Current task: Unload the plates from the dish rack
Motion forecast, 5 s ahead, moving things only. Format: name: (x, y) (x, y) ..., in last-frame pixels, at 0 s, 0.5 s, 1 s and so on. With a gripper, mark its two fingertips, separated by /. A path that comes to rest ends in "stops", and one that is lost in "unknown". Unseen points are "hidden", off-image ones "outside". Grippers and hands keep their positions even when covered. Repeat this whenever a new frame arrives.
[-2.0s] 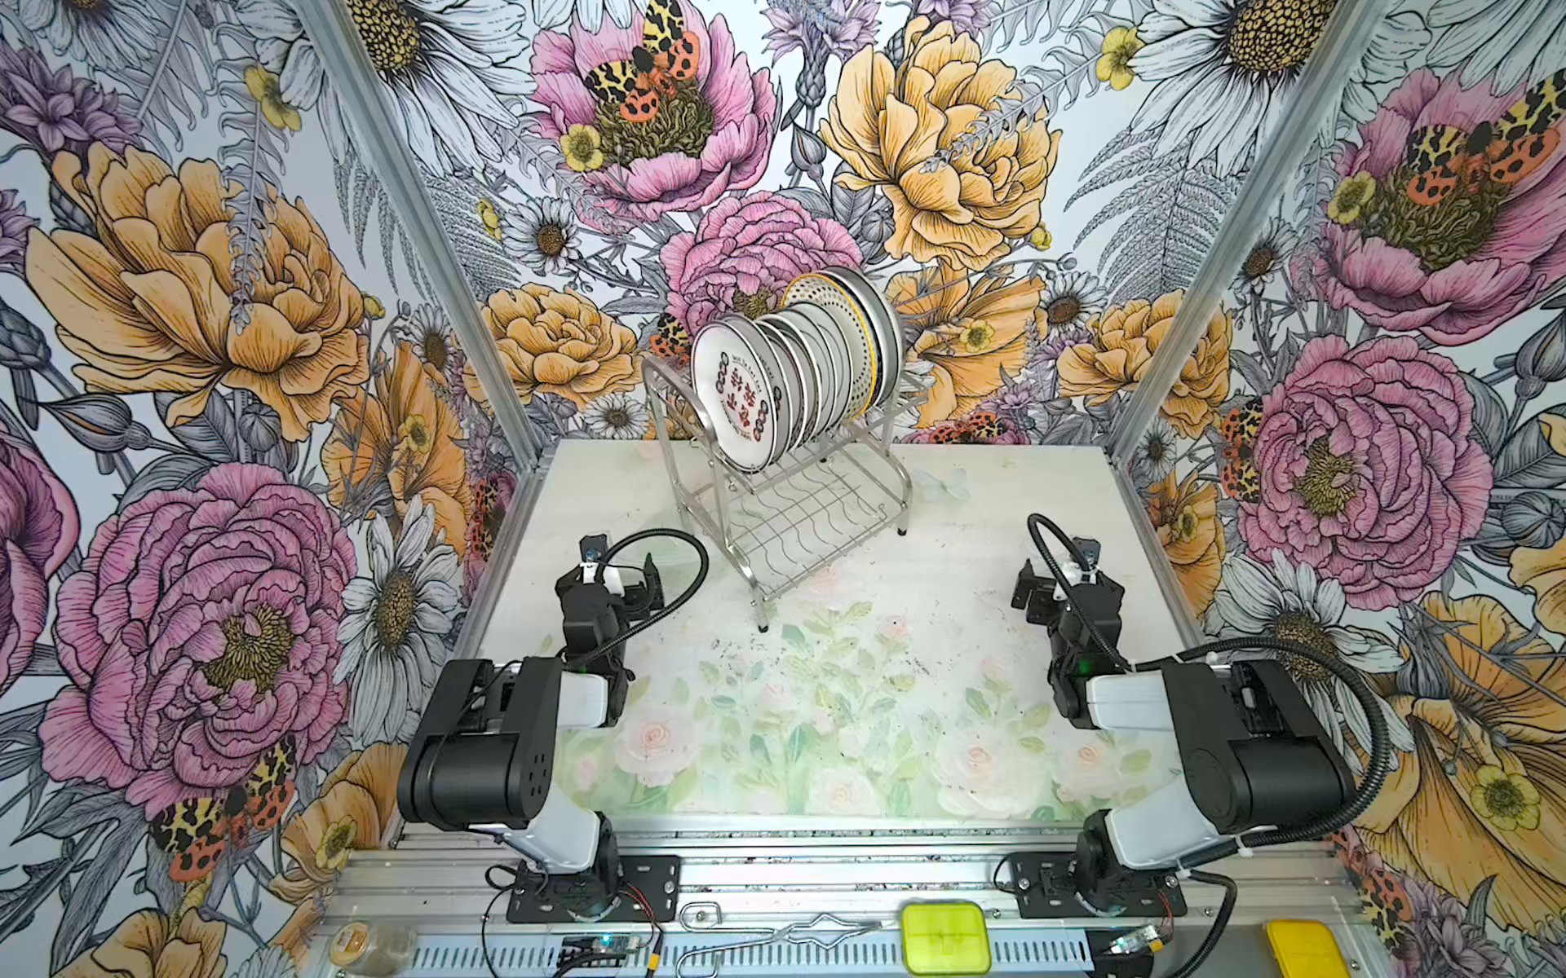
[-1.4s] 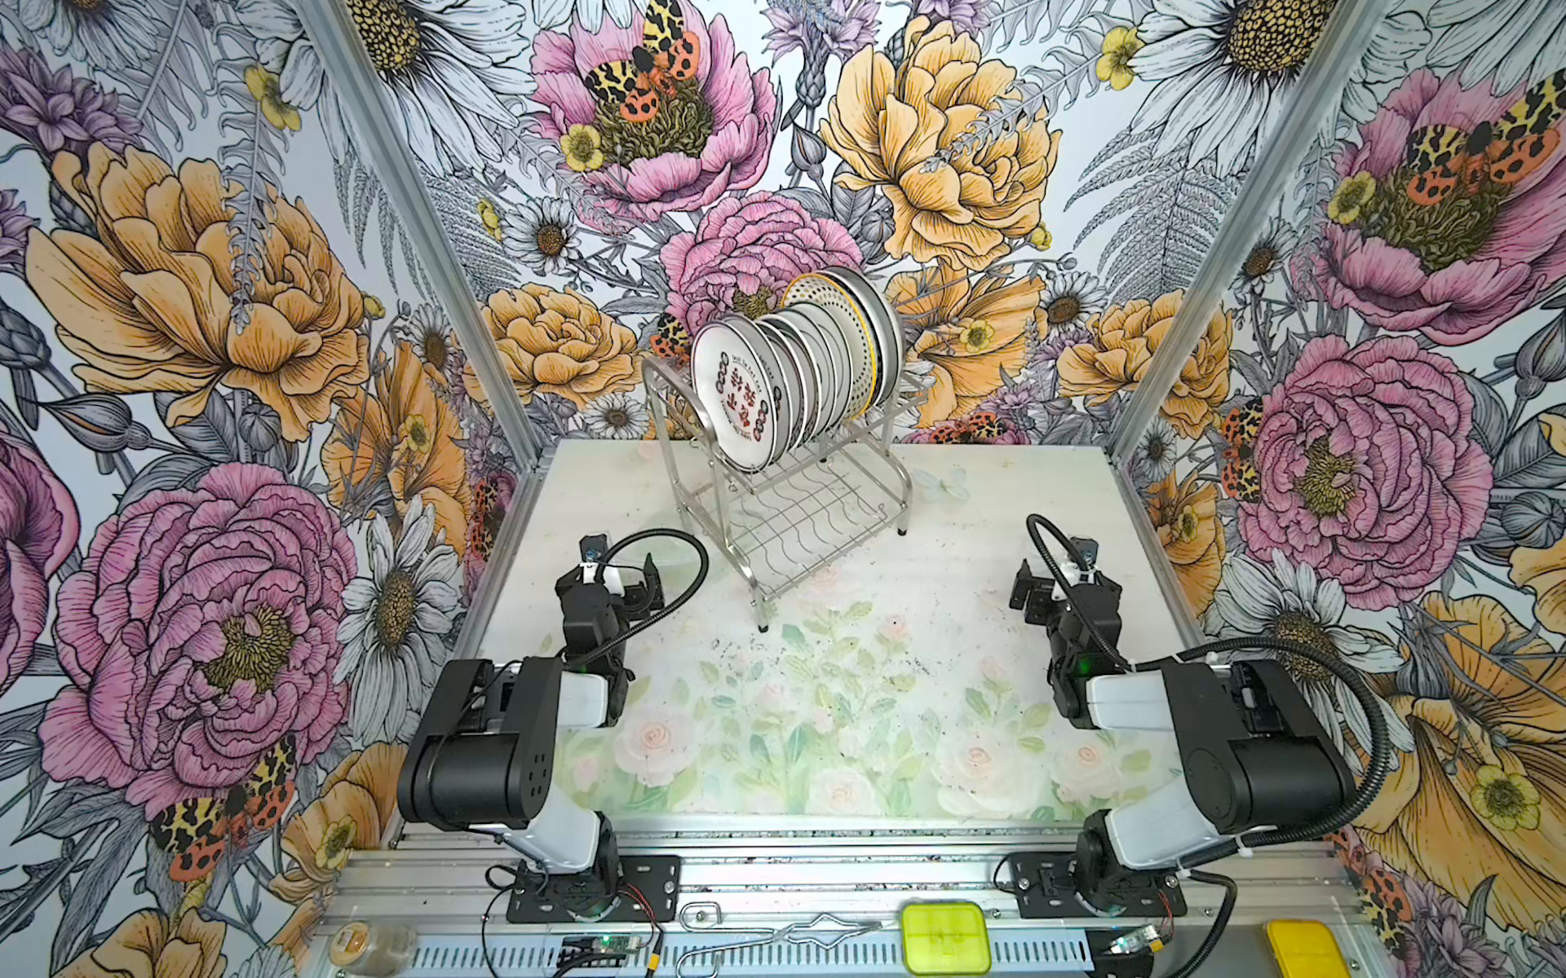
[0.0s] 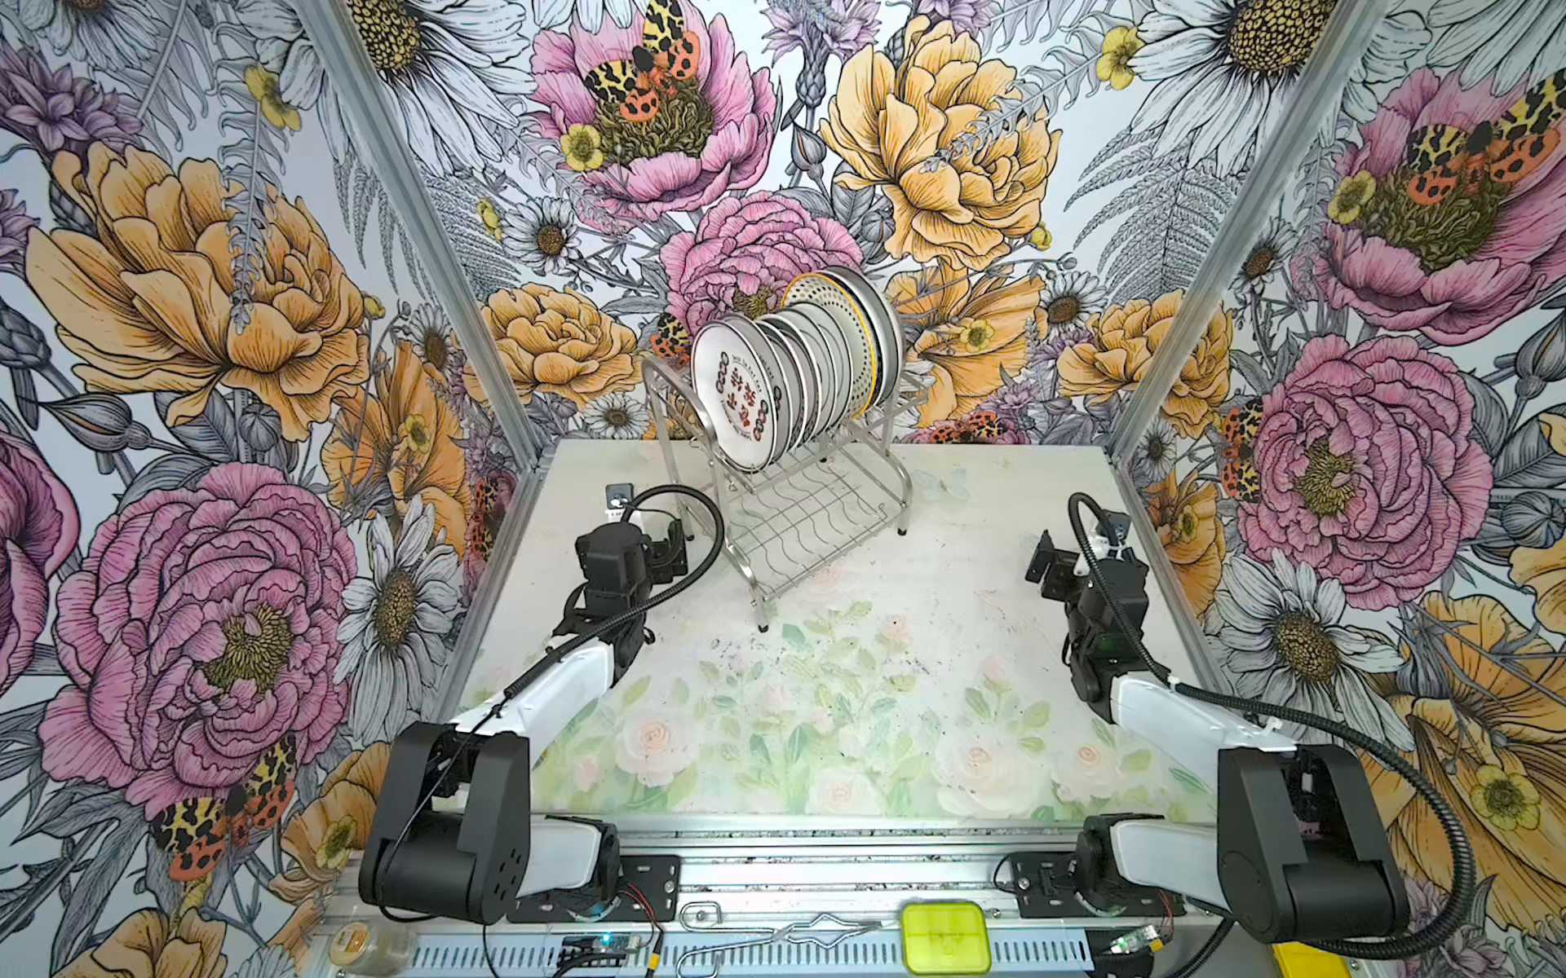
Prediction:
metal wire dish rack: (783, 474) (783, 474) (783, 474) (783, 474) (783, 474) (783, 474) (783, 472) (785, 468) (791, 463) (821, 457) (864, 452)
white plate with red characters: (736, 394) (736, 394) (736, 394) (736, 394) (736, 394) (736, 394) (738, 392) (741, 387) (745, 382) (769, 373) (808, 368)
white plate with red characters: (756, 389) (756, 389) (756, 389) (756, 389) (756, 389) (756, 389) (758, 387) (760, 382) (765, 378) (790, 370) (829, 366)
robot's left gripper: (607, 532)/(671, 527) (609, 541)/(674, 529) (642, 565)/(705, 548) (669, 575)/(730, 557) (684, 582)/(745, 562) (687, 586)/(745, 564) (695, 586)/(750, 566) (700, 586)/(753, 567) (715, 581)/(763, 565) (738, 566)/(762, 559) (782, 557)/(798, 556)
robot's right gripper: (1046, 537)/(1113, 551) (1023, 517)/(1084, 534) (964, 508)/(1016, 532) (918, 507)/(964, 524) (898, 486)/(939, 498) (890, 473)/(928, 483) (887, 470)/(912, 475) (889, 474)/(904, 475) (891, 475)/(905, 475) (911, 483)/(923, 483) (950, 494)/(960, 494)

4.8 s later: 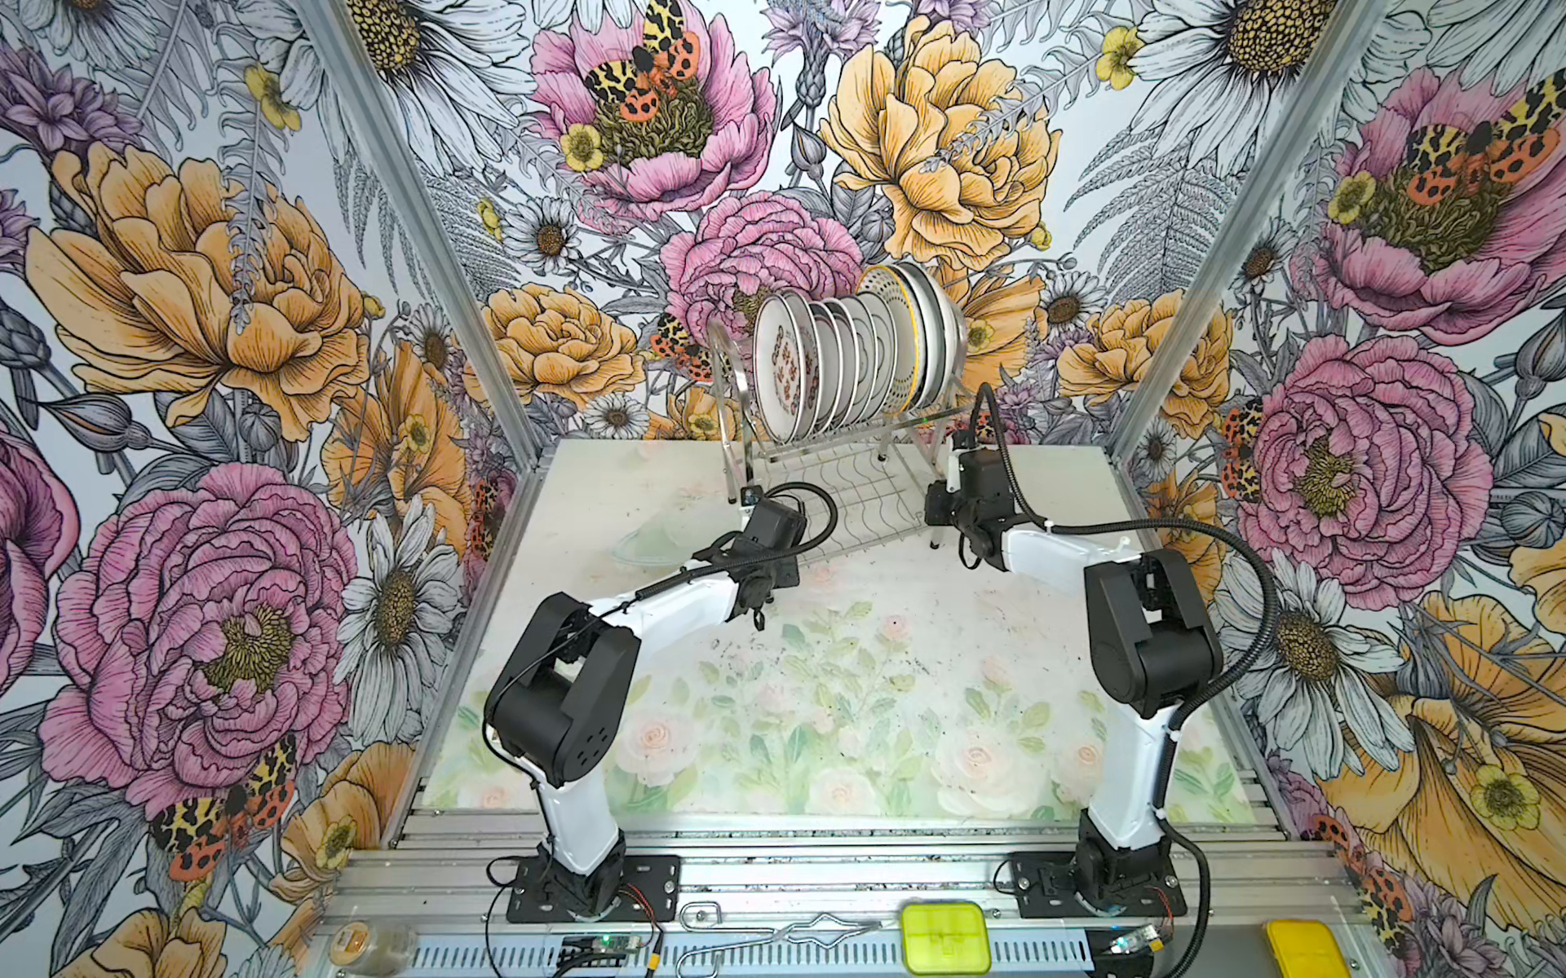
metal wire dish rack: (842, 452) (897, 452) (946, 455) (987, 456) (1012, 456) stops
white plate with red characters: (786, 367) (841, 370) (891, 374) (937, 378) (967, 380) stops
white plate with red characters: (807, 364) (863, 369) (913, 374) (959, 379) (988, 383) stops
robot's left gripper: (766, 561)/(783, 559) (802, 556)/(817, 555) (839, 564)/(852, 566) (877, 567)/(890, 569) (900, 568)/(911, 570) (913, 572)/(925, 575) (910, 571)/(954, 586) (903, 580)/(960, 603) (881, 589)/(940, 613) (812, 550)/(881, 570) (763, 529)/(835, 541)
robot's right gripper: (930, 489)/(941, 489) (978, 508)/(988, 508) (1021, 524)/(1030, 524) (1062, 534)/(1072, 535) (1084, 537)/(1094, 538) (1091, 532)/(1101, 533) (1072, 526)/(1100, 533) (1069, 515)/(1111, 529) (1084, 536)/(1140, 562) (1053, 553)/(1107, 566) (1074, 369)/(1134, 346)

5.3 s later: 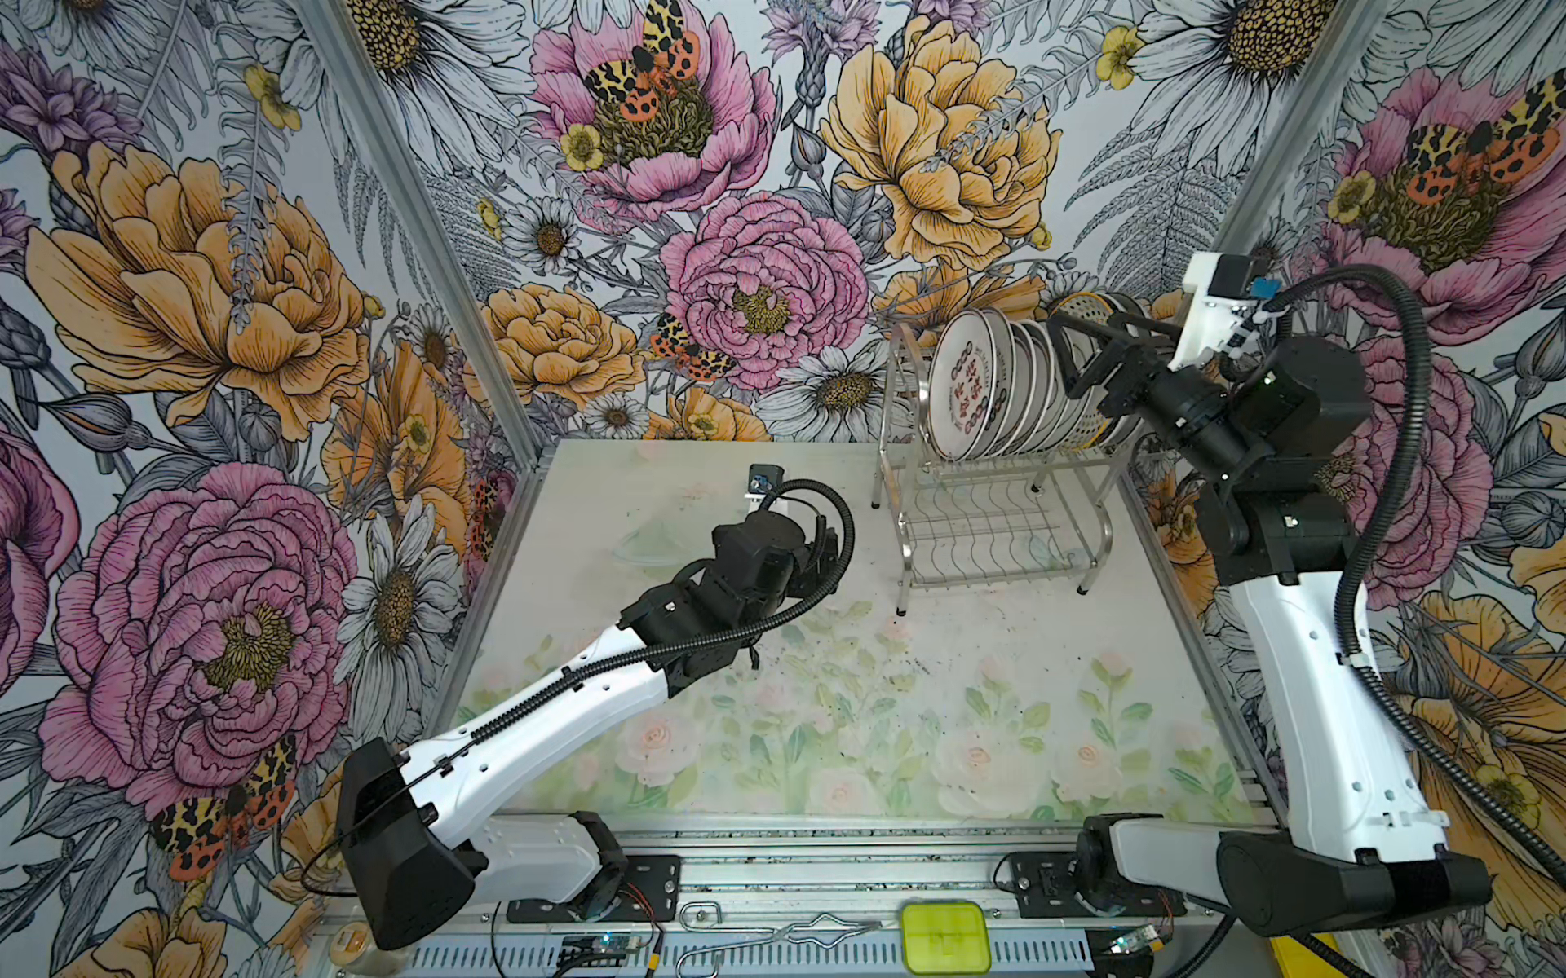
robot's left gripper: (760, 528)/(832, 533) (722, 533)/(795, 536) (710, 540)/(782, 543) (705, 544)/(776, 546) (704, 551)/(775, 554) stops
robot's right gripper: (1054, 318)/(1112, 316) (1014, 312)/(1092, 280) (943, 351)/(1017, 324) (949, 373)/(999, 364) (957, 373)/(998, 370) (949, 376)/(987, 375) (949, 383)/(988, 384) (972, 382)/(1013, 383) (964, 387)/(999, 389) (967, 390)/(996, 393) (972, 397)/(992, 400)

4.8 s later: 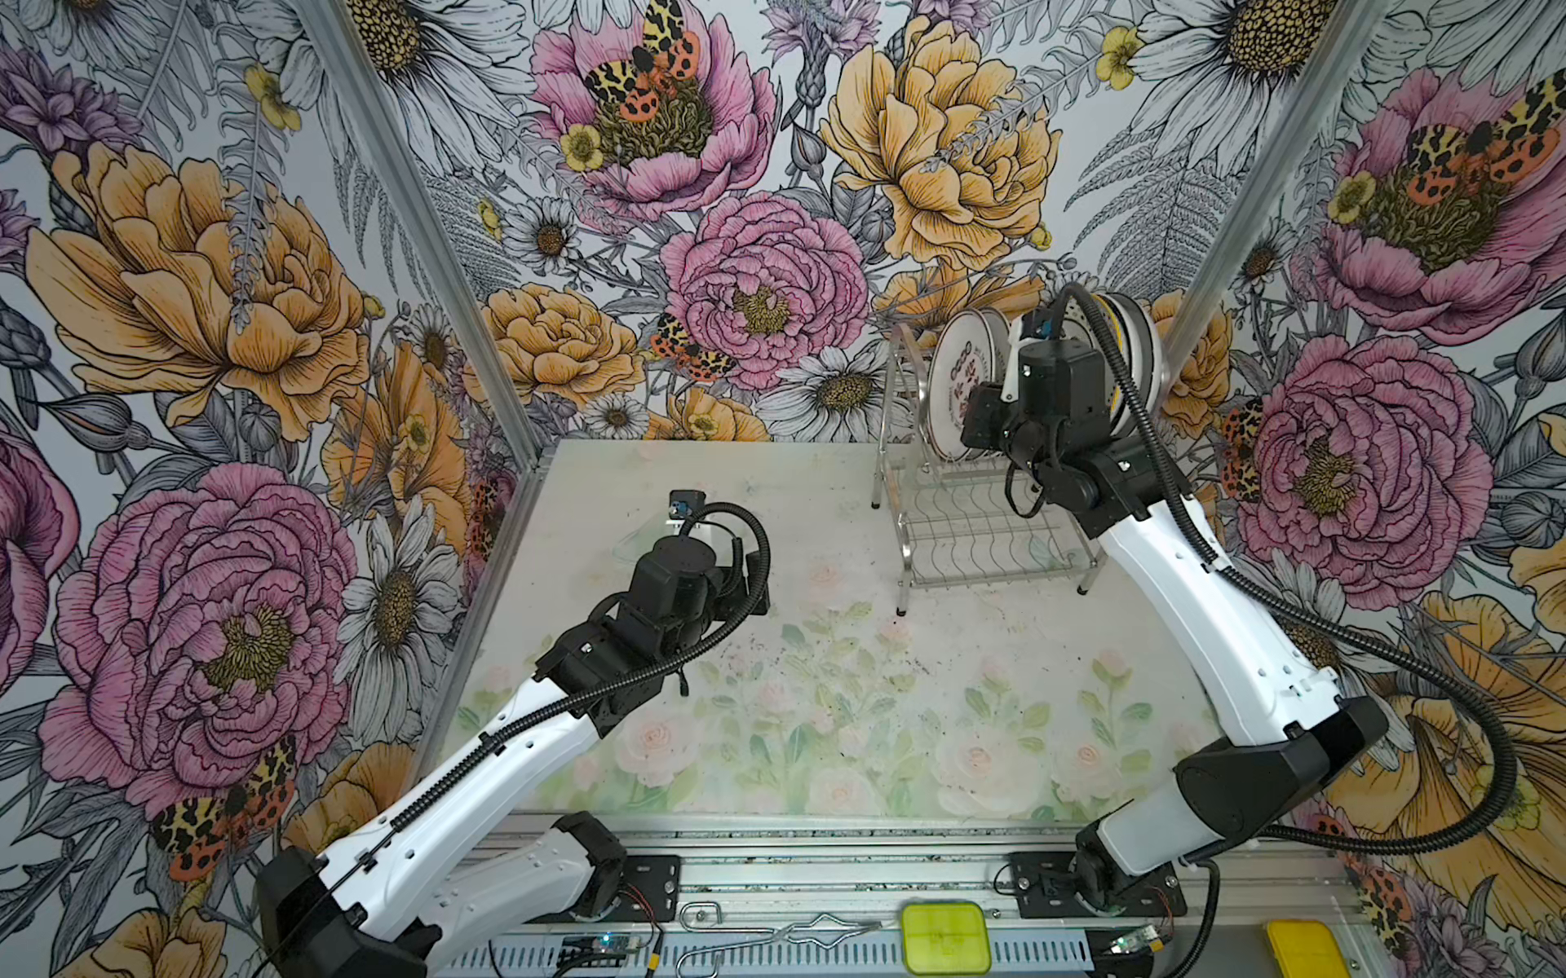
white plate with red characters: (964, 384) (962, 384) (964, 384) (957, 374) (974, 323) (990, 293) (973, 351) (936, 459) (898, 568) (875, 588) (859, 594)
robot's left gripper: (694, 553)/(765, 555) (688, 549)/(759, 548) (678, 554)/(749, 550) (678, 554)/(749, 549) (686, 557)/(755, 552) (710, 550)/(778, 542) (730, 548)/(798, 540) (735, 601)/(797, 593) (766, 611)/(819, 606) (780, 610)/(827, 604) (796, 597)/(821, 591)
robot's right gripper: (972, 395)/(994, 398) (975, 403)/(988, 405) (985, 403)/(994, 404) (1000, 377)/(1005, 377) (1013, 343)/(1018, 342) (1049, 282)/(1054, 282) (1058, 392)/(1063, 393) (982, 543)/(985, 543) (954, 594)/(956, 594) (932, 596)/(934, 597) (916, 602)/(918, 603)

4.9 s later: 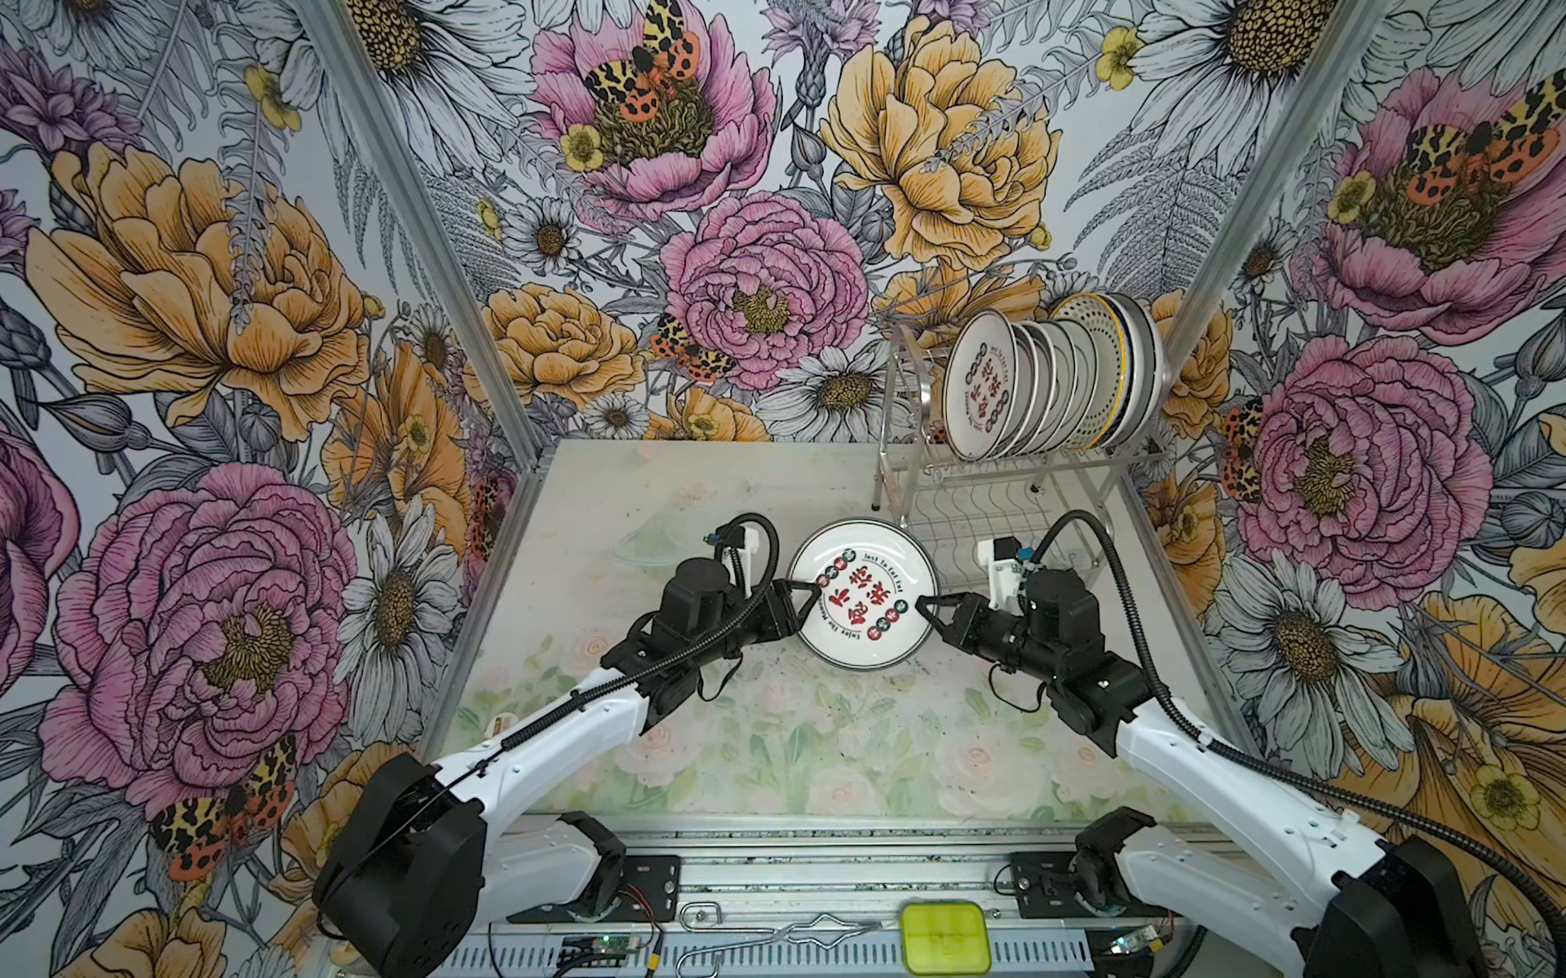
white plate with red characters: (861, 594) (851, 592) (806, 582) (760, 572) (692, 568) (663, 554) stops
robot's left gripper: (792, 596)/(819, 590) (800, 594)/(809, 592) (802, 591)/(804, 590) (732, 586)/(735, 584) (634, 588)/(636, 585) (629, 570)/(631, 567) (634, 560)/(636, 557) (632, 579)/(643, 561) (625, 579)/(642, 551) (617, 572)/(634, 542) (611, 577)/(628, 546)
robot's right gripper: (919, 602)/(921, 603) (905, 600)/(907, 602) (896, 598)/(907, 605) (912, 593)/(930, 604) (941, 592)/(968, 601) (956, 584)/(988, 592) (969, 578)/(1001, 589) (994, 583)/(1025, 602) (997, 575)/(1022, 597) (994, 569)/(1012, 589) (997, 565)/(1006, 578)

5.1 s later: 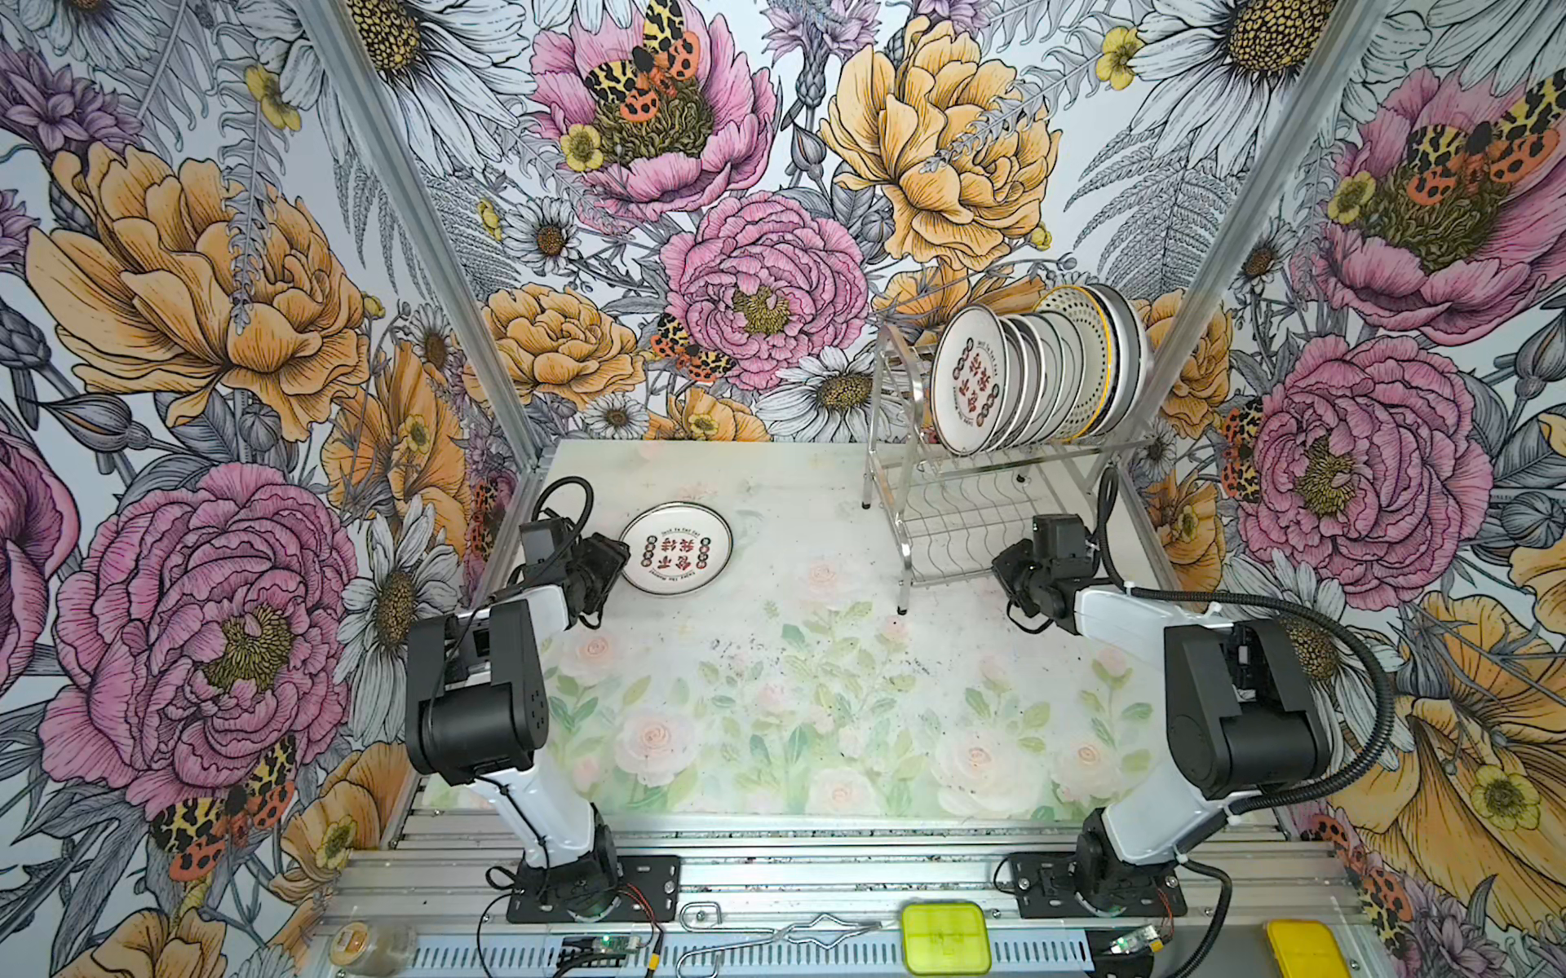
robot's left gripper: (610, 577)/(627, 546) (614, 575)/(631, 544) (625, 561)/(648, 531) (628, 552)/(657, 523) (620, 565)/(654, 535) (651, 569)/(692, 544) stops
robot's right gripper: (995, 562)/(1004, 574) (990, 550)/(997, 562) (983, 544)/(996, 561) (987, 535)/(1008, 558) (991, 565)/(1023, 579) (1002, 435)/(1050, 429) (995, 383)/(1037, 380) (981, 355)/(1016, 354) (971, 356)/(998, 356) (973, 366)/(988, 366) (978, 377)/(987, 376)

